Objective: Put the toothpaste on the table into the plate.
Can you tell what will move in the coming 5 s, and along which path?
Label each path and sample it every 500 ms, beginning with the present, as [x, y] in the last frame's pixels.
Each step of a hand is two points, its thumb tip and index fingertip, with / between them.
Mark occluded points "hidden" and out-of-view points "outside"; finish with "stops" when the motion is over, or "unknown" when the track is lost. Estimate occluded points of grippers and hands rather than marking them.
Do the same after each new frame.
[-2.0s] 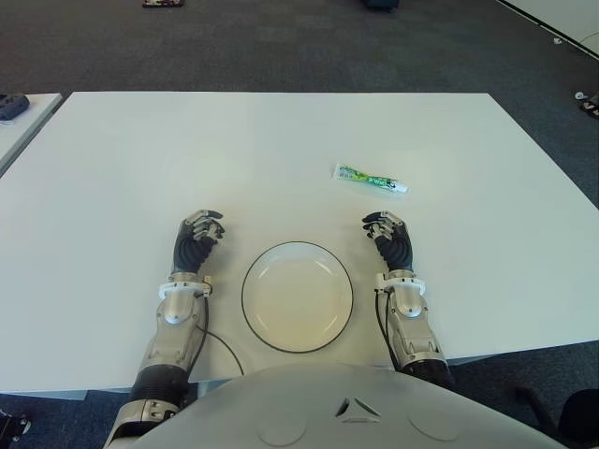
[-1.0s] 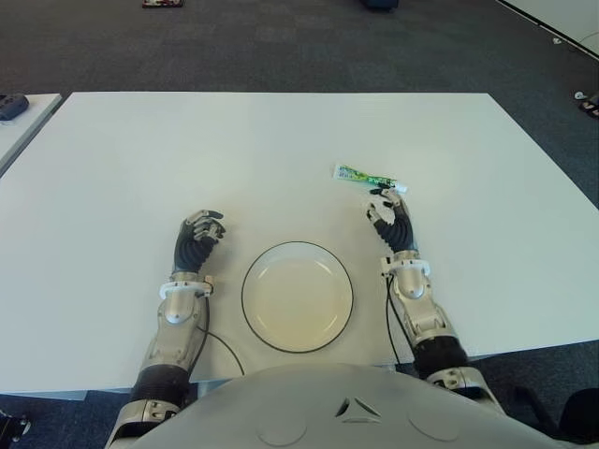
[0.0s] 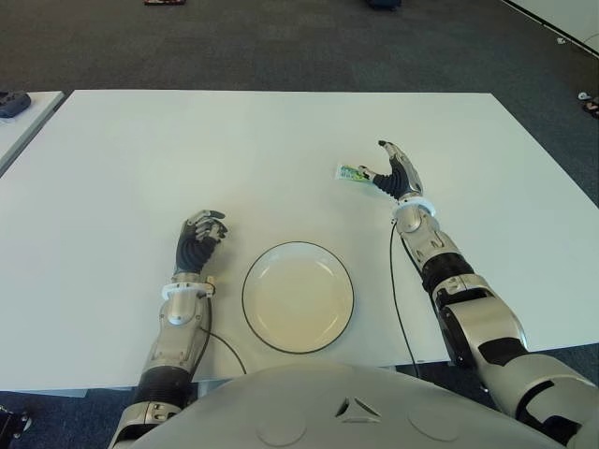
right robot hand: [359, 168]/[379, 142] [362, 169]/[377, 151] [370, 174]/[381, 158] [379, 184]/[387, 167] [386, 193]/[391, 177] [390, 200]/[392, 181] [395, 200]/[393, 179] [398, 200]/[394, 178] [396, 196]/[392, 180] [393, 192]/[391, 181] [392, 191]/[390, 181]

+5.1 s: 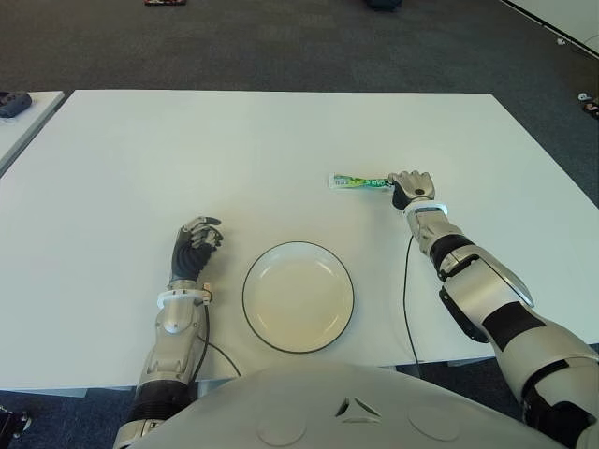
green toothpaste tube: [367, 182] [367, 182] [363, 166] [348, 151] [333, 136] [295, 154] [266, 214] [258, 270] [259, 290] stops
right robot hand: [392, 191]/[389, 181] [393, 191]/[390, 181] [385, 187]/[389, 173] [368, 176]/[373, 161] [350, 166]/[358, 150] [318, 180]/[322, 162] [299, 223]/[292, 205] [301, 252]/[283, 241] [301, 260]/[281, 251] [299, 268]/[282, 247] [294, 259]/[266, 226]

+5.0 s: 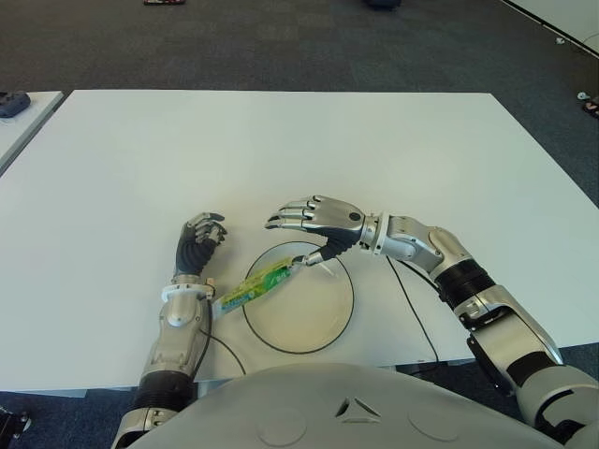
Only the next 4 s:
right robot hand: [294, 260]/[266, 226] [292, 249]/[266, 213] [293, 233]/[269, 190] [298, 189]/[286, 123] [332, 187]/[325, 143] [367, 188]/[366, 170] [376, 198]/[382, 183] [369, 210]/[374, 197] [365, 222]/[368, 209]

